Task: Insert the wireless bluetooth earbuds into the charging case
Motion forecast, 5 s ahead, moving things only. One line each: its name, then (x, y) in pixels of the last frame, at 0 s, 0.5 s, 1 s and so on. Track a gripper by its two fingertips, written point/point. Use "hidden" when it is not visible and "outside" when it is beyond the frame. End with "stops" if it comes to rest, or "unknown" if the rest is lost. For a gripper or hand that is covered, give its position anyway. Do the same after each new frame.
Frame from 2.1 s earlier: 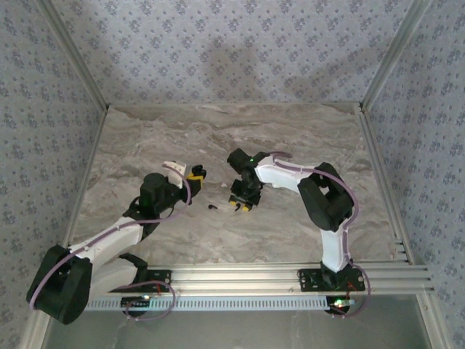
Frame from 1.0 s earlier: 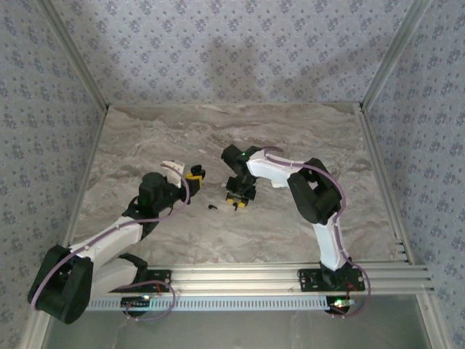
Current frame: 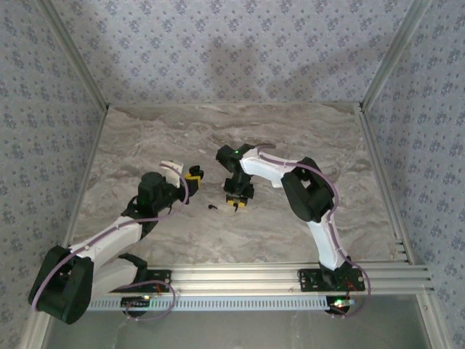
black charging case: (196, 172) (196, 173) (197, 174) (209, 180) (235, 172) (244, 168) stops
black earbud: (235, 207) (235, 207) (238, 209) (248, 196) hidden hidden hidden hidden hidden hidden hidden
robot's left gripper: (195, 176)/(198, 177) (195, 176)/(198, 178) (195, 178)/(198, 179) (207, 183)/(210, 185) (233, 176)/(235, 179) (242, 171)/(244, 175) (243, 168)/(245, 171) (243, 167)/(245, 171) (243, 166)/(244, 170) (243, 165)/(244, 168) (242, 169)/(244, 173)
robot's right gripper: (234, 204)/(239, 205) (234, 204)/(239, 205) (236, 206)/(242, 207) (245, 192)/(250, 193) (255, 167)/(260, 167) (254, 160)/(258, 160) (251, 159)/(256, 158) (250, 159)/(254, 158) (249, 160)/(254, 158) (247, 162)/(252, 160) (253, 154)/(258, 151)

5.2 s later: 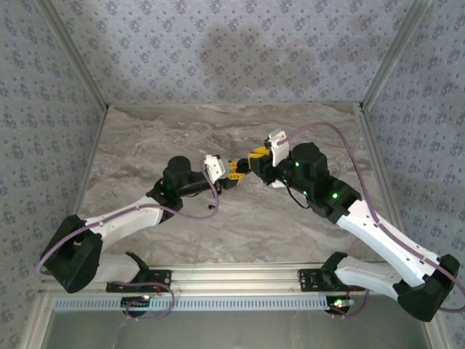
black charging case: (243, 167) (243, 166) (243, 163) (242, 161) stops
robot's right gripper: (250, 155)/(255, 152) (245, 158)/(250, 155) (244, 160)/(248, 157) (243, 159)/(248, 156) (242, 162)/(248, 158) (241, 159)/(256, 149) (250, 158)/(265, 154) (242, 154)/(259, 153) (242, 159)/(259, 158) (244, 162)/(261, 161) (248, 160)/(265, 160)

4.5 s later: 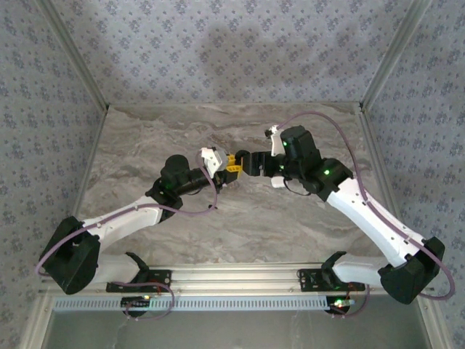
black charging case: (241, 158) (242, 157) (242, 157) (242, 156) (242, 156) (242, 156) (240, 155) (214, 155) (187, 159) (169, 163) (152, 167)
black earbud: hidden hidden hidden (245, 159) (245, 159) (245, 159) (243, 157) (217, 158) (190, 161) (172, 164) (155, 167)
robot's left gripper: (241, 162)/(243, 165) (241, 161)/(243, 165) (241, 161)/(243, 165) (240, 160)/(242, 164) (240, 160)/(242, 164) (240, 160)/(242, 164) (240, 159)/(242, 163) (217, 157)/(219, 160) (173, 163)/(176, 163) (154, 170)/(157, 169) (152, 171)/(155, 170)
robot's right gripper: (244, 162)/(261, 161) (248, 160)/(265, 160) (248, 159)/(264, 158) (252, 158)/(260, 157) (250, 160)/(255, 160) (252, 158)/(256, 158) (252, 158)/(257, 158) (247, 164)/(255, 162) (222, 184)/(233, 178) (208, 200)/(217, 191) (206, 210)/(214, 201)

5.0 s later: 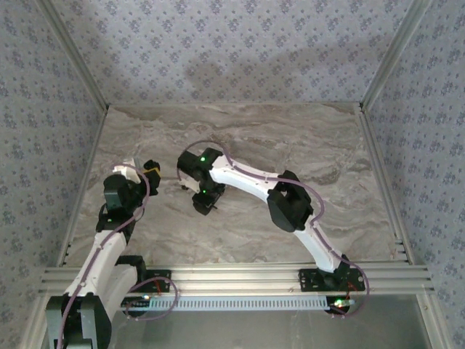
black charging case: (152, 167) (152, 167) (152, 167) (151, 167) (160, 167) (170, 168) (176, 167) stops
black earbud: (155, 167) (155, 168) (155, 168) (154, 168) (162, 168) (173, 169) (179, 169) stops
robot's left gripper: (152, 171)/(155, 170) (152, 171)/(155, 170) (152, 172)/(155, 171) (152, 172)/(155, 171) (152, 172)/(155, 171) (157, 173)/(160, 172) (178, 169)/(181, 170) stops
robot's right gripper: (206, 211)/(214, 201) (208, 213)/(214, 205) (208, 213)/(213, 205) (208, 212)/(213, 206) (210, 211)/(214, 207) (216, 206)/(220, 203) (225, 180)/(231, 178) (214, 195)/(224, 191) (212, 207)/(223, 202) (213, 210)/(221, 206) (213, 207)/(220, 204)

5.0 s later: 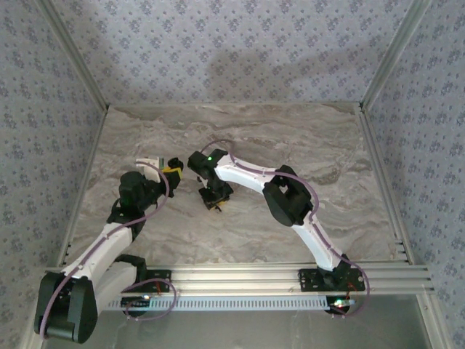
black charging case: (175, 165) (181, 164) (186, 163) (192, 162) (216, 158) (222, 156) stops
black earbud: (178, 166) (184, 165) (189, 165) (195, 164) (214, 161) hidden hidden hidden hidden hidden hidden
robot's left gripper: (175, 169)/(178, 169) (175, 169)/(178, 169) (175, 169)/(178, 169) (191, 166)/(194, 168) (219, 160)/(221, 164) stops
robot's right gripper: (213, 207)/(220, 204) (216, 207)/(221, 204) (220, 206)/(224, 204) (229, 169)/(233, 168) (226, 145)/(230, 143) (221, 148)/(224, 146) (223, 151)/(226, 149) (221, 149)/(225, 147) (221, 149)/(224, 148) (220, 152)/(224, 150) (219, 153)/(222, 151)

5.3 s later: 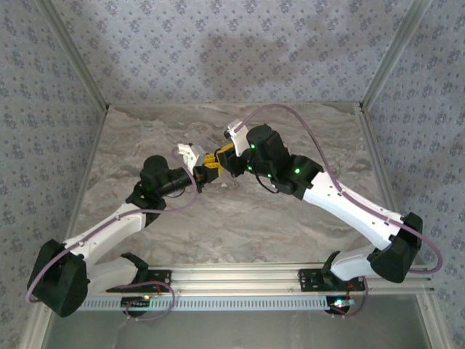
black charging case: (221, 156) (222, 156) (222, 156) (222, 156) (224, 158) (227, 160) (232, 168) (235, 174) (236, 175) (236, 174) (240, 166)
black earbud: hidden hidden hidden hidden hidden (231, 165) (235, 172) (238, 176) hidden hidden hidden
black earbud: hidden hidden hidden hidden hidden (225, 164) (229, 171) (232, 176) hidden hidden hidden
robot's left gripper: (221, 159)/(223, 162) (221, 160)/(223, 163) (221, 160)/(223, 163) (221, 160)/(223, 163) (221, 159)/(223, 162) (225, 164)/(226, 167) (232, 172)/(232, 176) (234, 176)/(234, 181) (234, 177)/(235, 181) (235, 174)/(236, 178) (238, 167)/(240, 170)
robot's right gripper: (219, 154)/(223, 152) (218, 155)/(222, 153) (218, 157)/(224, 153) (216, 158)/(226, 151) (219, 151)/(230, 145) (236, 153)/(246, 145) (250, 183)/(255, 157) (242, 191)/(241, 165) (243, 189)/(242, 172) (251, 181)/(252, 165) (255, 176)/(260, 162)

